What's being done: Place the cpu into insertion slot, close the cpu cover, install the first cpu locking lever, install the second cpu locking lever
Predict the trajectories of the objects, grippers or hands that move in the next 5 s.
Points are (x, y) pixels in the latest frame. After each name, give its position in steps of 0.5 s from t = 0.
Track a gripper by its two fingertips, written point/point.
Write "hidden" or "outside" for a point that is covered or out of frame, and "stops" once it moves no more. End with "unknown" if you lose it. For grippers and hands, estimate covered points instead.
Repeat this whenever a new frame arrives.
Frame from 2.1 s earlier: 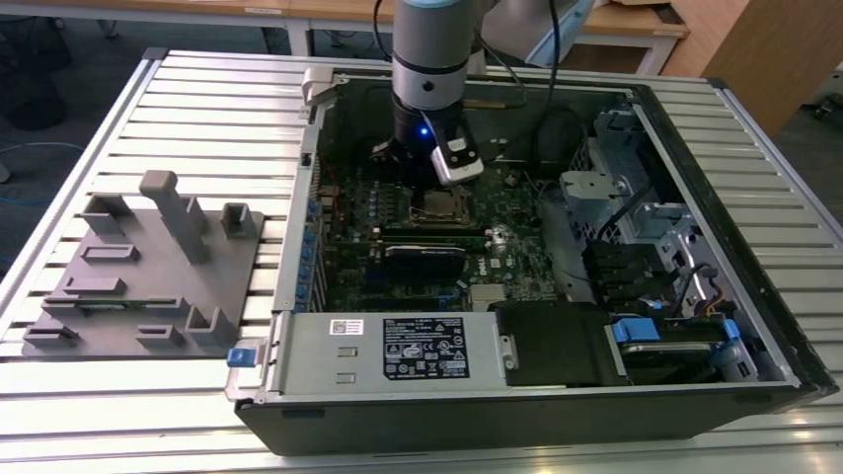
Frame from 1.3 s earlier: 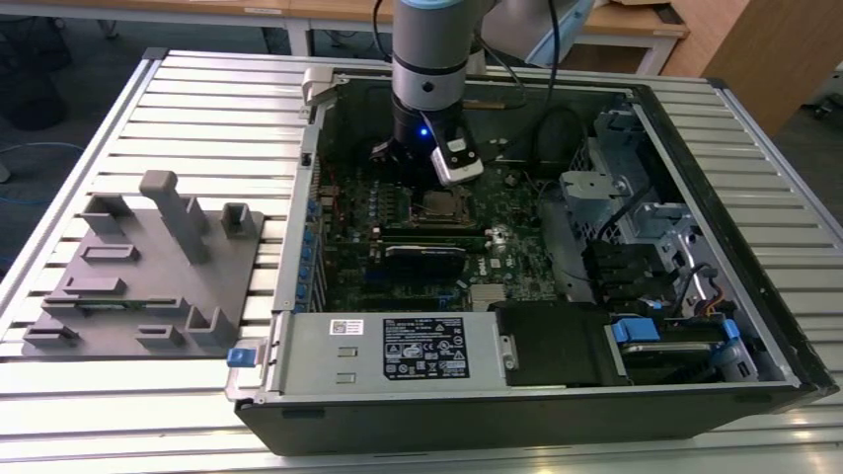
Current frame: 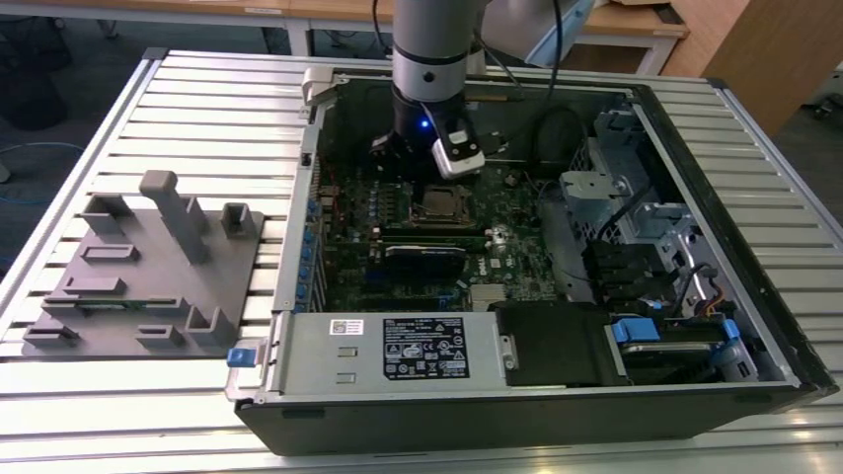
gripper: (420, 207)/(419, 207) (420, 205)/(419, 205) (424, 205)/(423, 205) (433, 205)/(432, 205) (438, 205)/(438, 205) stops

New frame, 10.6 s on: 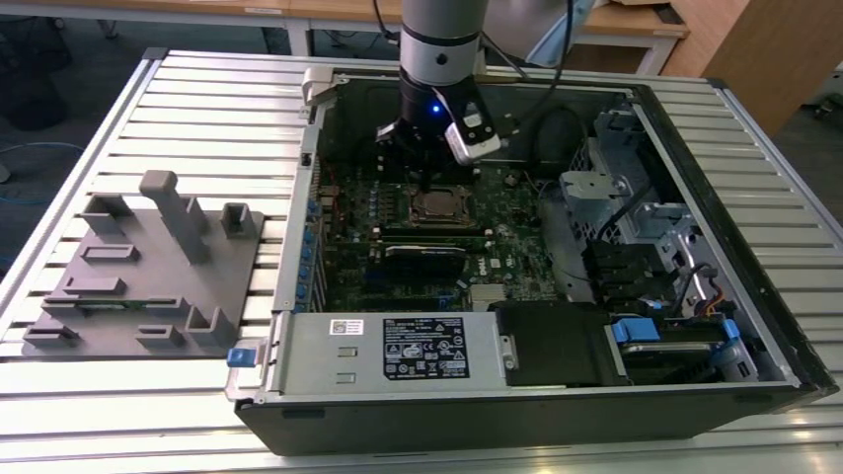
gripper: (425, 197)/(425, 197) (419, 197)/(419, 197) (418, 197)/(417, 197) (418, 196)/(417, 196) (418, 195)/(417, 195) (418, 194)/(417, 194) (418, 193)/(417, 193) (418, 192)/(418, 192) (413, 192)/(413, 192) stops

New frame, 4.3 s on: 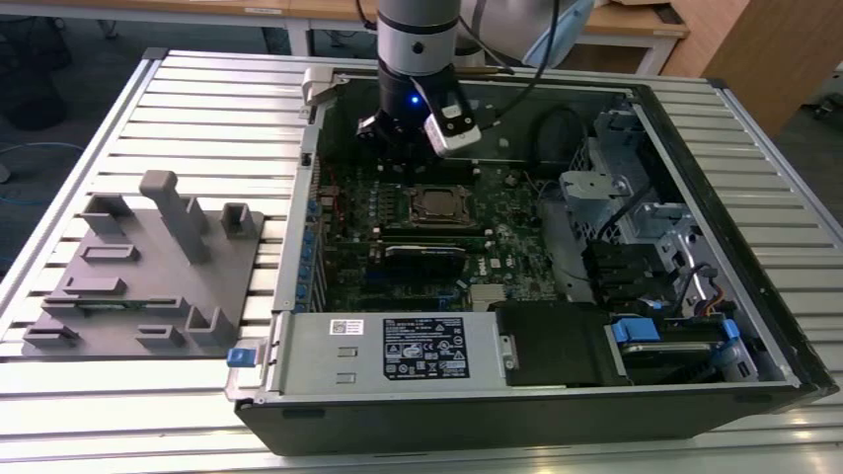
gripper: (410, 192)/(410, 192) (408, 192)/(408, 192) (404, 192)/(404, 192) (403, 192)/(403, 192) (403, 191)/(403, 191) (403, 191)/(403, 191) (401, 191)/(401, 191) (400, 191)/(399, 191) (397, 191)/(397, 191) (396, 187)/(395, 187) (395, 182)/(394, 182)

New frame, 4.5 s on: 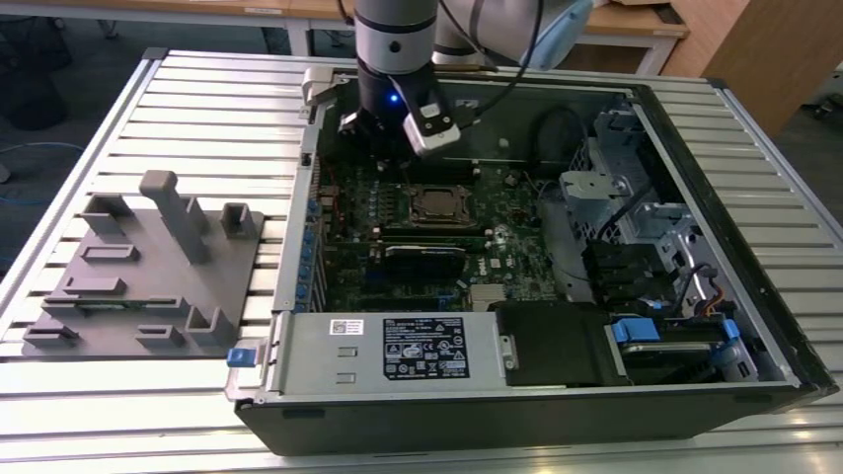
second metal CPU locking lever: (403, 167) (403, 167) (403, 167) (403, 167) (404, 166) (405, 166) (406, 165) (413, 167) (422, 169) (432, 172) (433, 172)
gripper: (396, 187)/(395, 187) (395, 182)/(394, 182) (394, 177)/(394, 177) (393, 173)/(393, 173) (393, 171)/(392, 171) (393, 170)/(392, 170) (398, 170)/(397, 170) (406, 171)/(406, 171) (414, 171)/(413, 171) stops

